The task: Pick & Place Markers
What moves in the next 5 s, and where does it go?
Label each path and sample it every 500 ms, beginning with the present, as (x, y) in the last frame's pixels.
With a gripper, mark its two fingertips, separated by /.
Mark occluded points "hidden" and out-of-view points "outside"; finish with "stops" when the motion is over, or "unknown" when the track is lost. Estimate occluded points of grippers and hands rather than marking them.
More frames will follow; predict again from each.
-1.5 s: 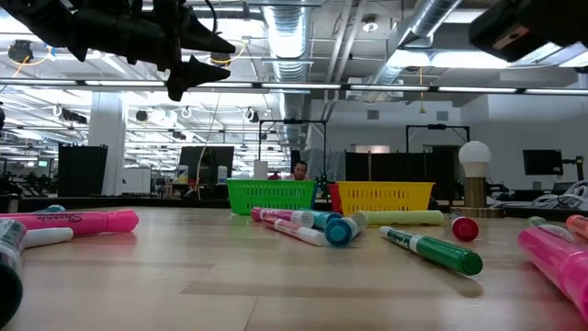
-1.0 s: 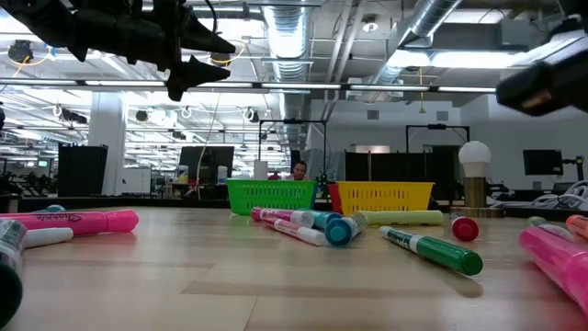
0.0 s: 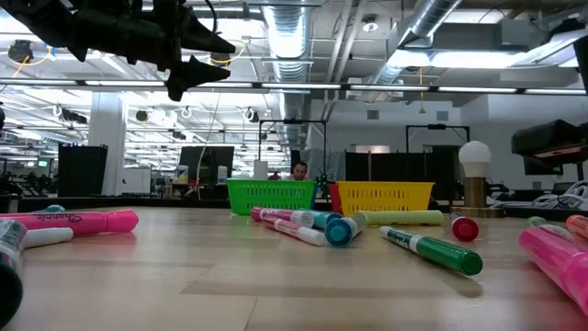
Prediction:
pink-capped white marker: hidden hidden hidden hidden hidden hidden (389, 95) (364, 123) hidden hidden hidden
robot's right gripper: outside outside outside outside outside outside (377, 118)/(377, 118) (365, 124)/(365, 124) (367, 174)/(367, 173) (370, 196)/(370, 196) (367, 194)/(368, 194)

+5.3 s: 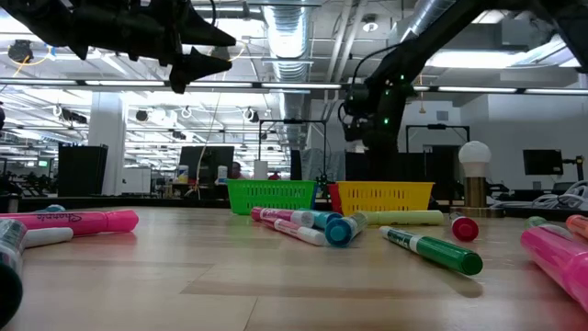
robot's left gripper: (234, 64)/(235, 42) (234, 58)/(233, 34) (234, 53)/(231, 27) (234, 53)/(231, 27) (234, 53)/(231, 28) (230, 67)/(228, 42) (220, 57)/(205, 27) (214, 43)/(193, 8) (205, 27)/outside (204, 20)/outside (205, 16)/outside
robot's right gripper: (370, 185)/(370, 185) (358, 100)/(358, 102) (397, 13)/(393, 23) outside (452, 51)/(449, 64) (442, 40)/(437, 61) (425, 40)/(429, 75) (403, 87)/(423, 118) (389, 112)/(416, 140) (406, 163)/(435, 189) (404, 236)/(430, 244)

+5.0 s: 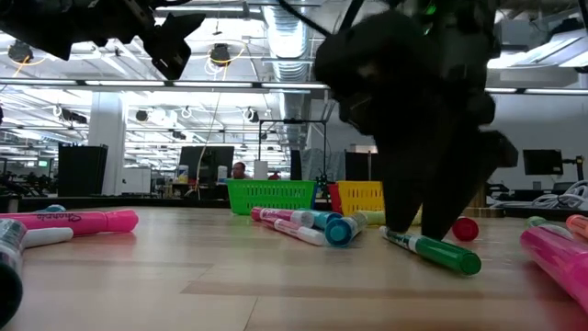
thin green marker: (431, 250) (444, 247) (431, 229) (412, 207) hidden hidden hidden (386, 77) (372, 115) (364, 155) (374, 160)
thin red and white marker: (296, 231) (296, 231) (277, 231) (253, 232) (227, 232) (201, 232) (191, 232) (199, 232) (192, 232) (199, 232) (192, 232)
blue Expo marker: (345, 229) (345, 229) (328, 227) (307, 226) (313, 226) (326, 227) (311, 226) (323, 227) (321, 227) (315, 226) (323, 227)
pink Expo marker: (282, 217) (282, 217) (274, 217) (264, 217) (271, 217) (282, 217) (269, 217) (278, 217) (278, 217) (273, 217) (279, 217)
light blue highlighter: (320, 219) (320, 219) (313, 219) (305, 219) (313, 219) (324, 219) (309, 219) (320, 219) (320, 219) (314, 219) (321, 219)
robot's right gripper: (404, 236)/(430, 244) (414, 263)/(428, 265) (419, 262)/(421, 262) (383, 222)/(384, 222) (418, 60)/(418, 61) outside outside (375, 82)/(375, 82) (364, 116)/(364, 116) (359, 161)/(359, 162) (368, 159)/(368, 159)

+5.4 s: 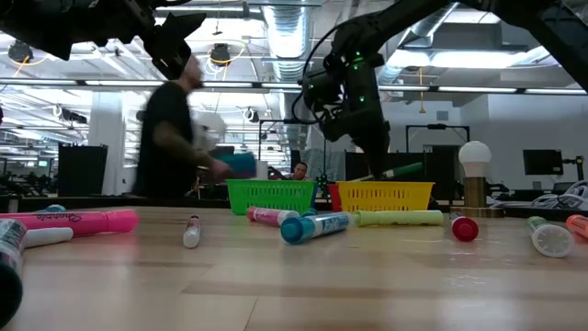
robot's left gripper: (205, 16)/outside (205, 16)/outside (205, 16)/outside (205, 15)/outside (206, 8)/outside outside outside outside outside outside (239, 52)/outside
robot's right gripper: (379, 178)/(379, 179) (380, 189)/(380, 190) (375, 190)/(376, 190) (372, 152)/(374, 154) (374, 30)/(373, 37) outside outside outside outside outside outside

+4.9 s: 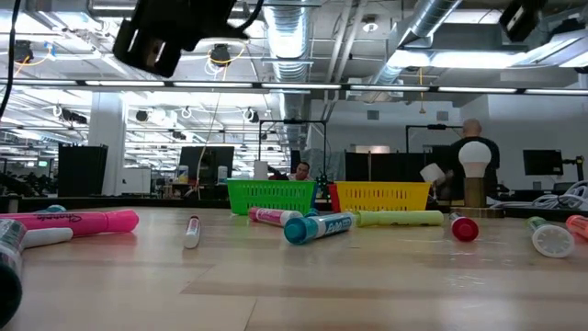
thin red and white marker: (192, 232) (192, 232) (192, 232) (192, 232) (192, 232) (192, 232) (192, 232) (194, 232) (202, 231) (205, 230) (214, 203)
robot's left gripper: (245, 36)/outside (242, 143)/(281, 103) (236, 156)/(278, 120) (191, 186)/(240, 158) (181, 195)/(231, 170) (174, 240)/(230, 218) (176, 241)/(231, 220) (176, 243)/(229, 222) (186, 241)/(217, 230) (186, 246)/(196, 243) (207, 223)/(214, 220)
robot's right gripper: outside outside outside outside outside/(473, 0) stops

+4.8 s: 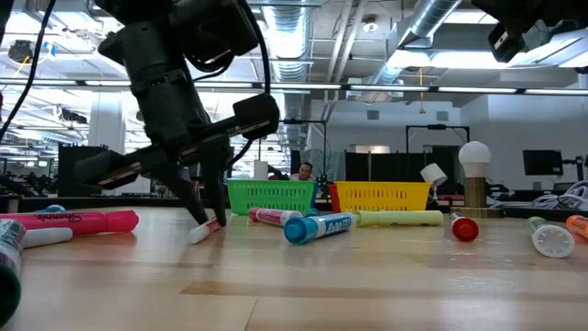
thin red and white marker: (208, 229) (223, 165) (275, 76) (305, 44) (310, 37) (311, 32) (311, 30) (312, 24) (311, 25) (328, 51) (356, 90)
robot's left gripper: (198, 244)/(207, 240) (226, 168)/(232, 165) (278, 83)/(282, 77) (305, 49)/(308, 42) (307, 44)/(310, 37) (309, 39)/(311, 32) (309, 37)/(312, 30) (309, 36)/(312, 29) (309, 34)/(314, 22) (298, 44)/(309, 15) (286, 44)/(297, 17)
robot's right gripper: outside/(473, 0) outside/(473, 0) outside outside outside/(398, 31) outside/(335, 44) outside/(296, 37) (294, 7)/(294, 32) (294, 23)/(294, 24) (302, 35)/(302, 35) (357, 100)/(357, 100)

